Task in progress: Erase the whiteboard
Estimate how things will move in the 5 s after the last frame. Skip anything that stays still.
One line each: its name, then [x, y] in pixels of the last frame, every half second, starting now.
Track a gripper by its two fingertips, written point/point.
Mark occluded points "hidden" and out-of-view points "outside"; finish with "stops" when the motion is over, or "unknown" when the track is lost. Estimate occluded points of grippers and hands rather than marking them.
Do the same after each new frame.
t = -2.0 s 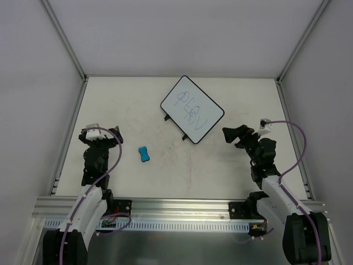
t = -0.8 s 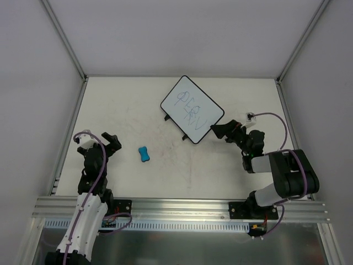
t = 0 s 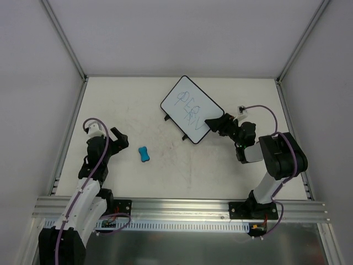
left gripper: [88, 129]/[113, 128] [105, 120]/[130, 124] [112, 120]/[136, 125] [113, 122]/[136, 127] [117, 130]/[140, 131] [124, 130]/[145, 131] [126, 134]/[147, 134] [129, 139]/[148, 137] [132, 143]/[148, 141] [136, 147]/[148, 145] [138, 150]/[147, 148]
right gripper: [205, 121]/[219, 133] [206, 121]/[218, 132] [207, 121]/[218, 132] [207, 121]/[217, 131] [208, 121]/[215, 129] [208, 121]/[213, 127] [207, 121]/[212, 126] [207, 121]/[210, 124] stops

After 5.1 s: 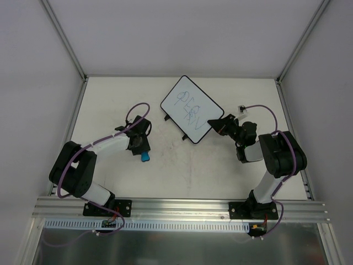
blue bone-shaped eraser: [144, 154] [148, 146] [154, 124] [161, 106] [168, 94] [173, 84] [178, 87] [183, 88] [189, 92] [194, 97] [185, 97]
left gripper: [139, 151]/[147, 149] [143, 143]/[151, 141] [150, 122]/[158, 119] [157, 106]/[164, 102] [164, 95]/[171, 91] [169, 86]/[177, 82] [174, 86]/[182, 86] [179, 87]/[186, 87] [185, 91]/[192, 92] [190, 95]/[198, 97] [181, 96]/[188, 95]

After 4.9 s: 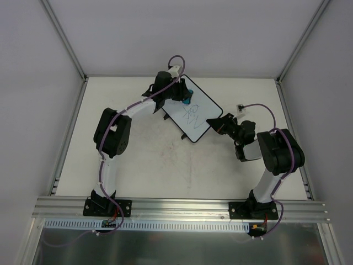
blue bone-shaped eraser: [188, 97] [177, 96] [172, 97] [176, 100] [192, 102] [204, 106] [202, 107] [192, 108] [181, 110] stops
left gripper: [184, 96]/[191, 96] [173, 96]/[180, 94] [168, 98]/[174, 94] [172, 101]/[179, 98] [188, 102]/[196, 101] [200, 104]/[207, 106] [199, 105]/[206, 107] [188, 107]/[195, 107] [178, 111]/[184, 108] stops

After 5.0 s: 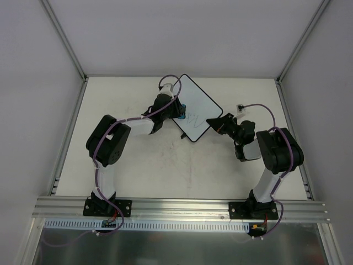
blue bone-shaped eraser: [182, 112] [192, 116] [201, 120] [203, 121] [191, 119] [186, 118] [189, 121] [196, 127] [201, 130] [189, 131] [160, 139]
left gripper: [178, 112]/[185, 110] [189, 115]/[196, 115] [197, 118]/[204, 120] [199, 119]/[206, 120] [188, 118]/[195, 117] [182, 119]/[190, 116] [185, 121]/[192, 119] [192, 126]/[199, 126] [197, 129]/[204, 130] [185, 130]/[192, 130] [155, 138]/[163, 137]

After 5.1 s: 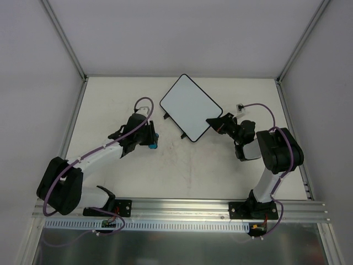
blue bone-shaped eraser: [154, 141] [141, 142] [143, 141] stops
left gripper: [149, 139]/[157, 138] [137, 140]/[145, 139] [139, 138]/[147, 137] [139, 136]/[149, 135] [131, 120]/[151, 118] [124, 118]/[146, 119] [121, 116]/[143, 122] [119, 117]/[142, 123] [115, 118]/[139, 124] [110, 119]/[135, 126] [101, 129]/[127, 134]
right gripper: [206, 120]/[208, 123] [206, 120]/[208, 123] [206, 120]/[208, 123] [206, 120]/[208, 123] [206, 120]/[208, 123] [206, 120]/[208, 123] [203, 122]/[217, 133] [202, 123]/[218, 136] [210, 128]/[225, 143] [221, 134]/[235, 152] [232, 139]/[241, 157]

